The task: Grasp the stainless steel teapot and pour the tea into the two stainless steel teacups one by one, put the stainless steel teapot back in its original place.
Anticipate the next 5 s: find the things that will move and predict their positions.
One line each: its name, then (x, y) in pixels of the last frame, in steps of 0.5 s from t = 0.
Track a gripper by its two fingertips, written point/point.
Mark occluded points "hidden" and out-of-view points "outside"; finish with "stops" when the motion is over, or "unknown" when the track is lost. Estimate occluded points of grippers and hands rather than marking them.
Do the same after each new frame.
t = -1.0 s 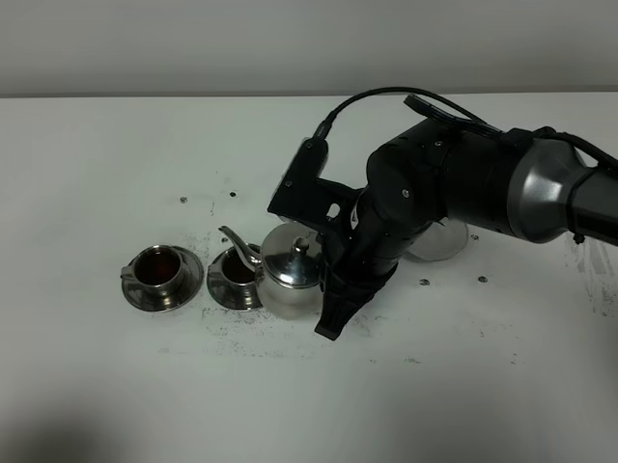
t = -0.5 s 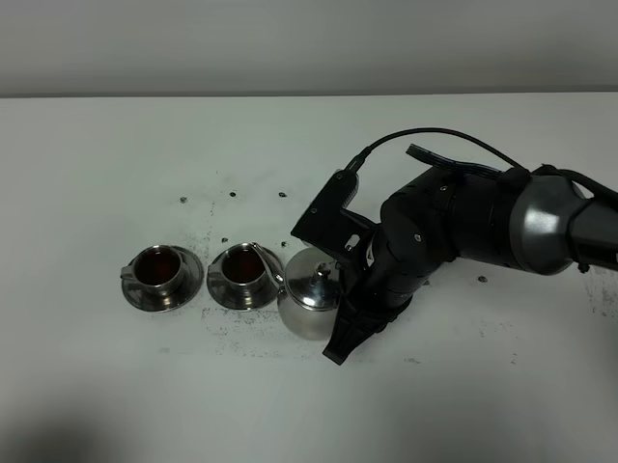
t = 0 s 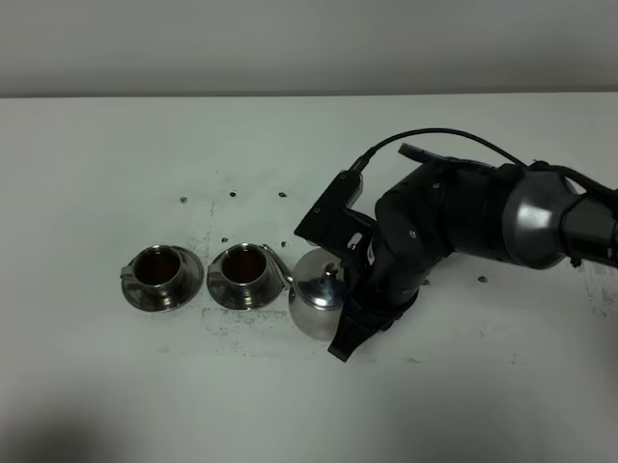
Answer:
stainless steel teapot: (321, 292) (362, 261) (403, 230) (436, 205) stops
black robot gripper: (360, 323)/(368, 313) (397, 291)/(405, 282) (434, 259)/(443, 251) (463, 234)/(474, 227) (459, 236)/(478, 227) (459, 224)/(481, 214) (494, 213)/(517, 203) (596, 205)/(616, 198) outside outside outside

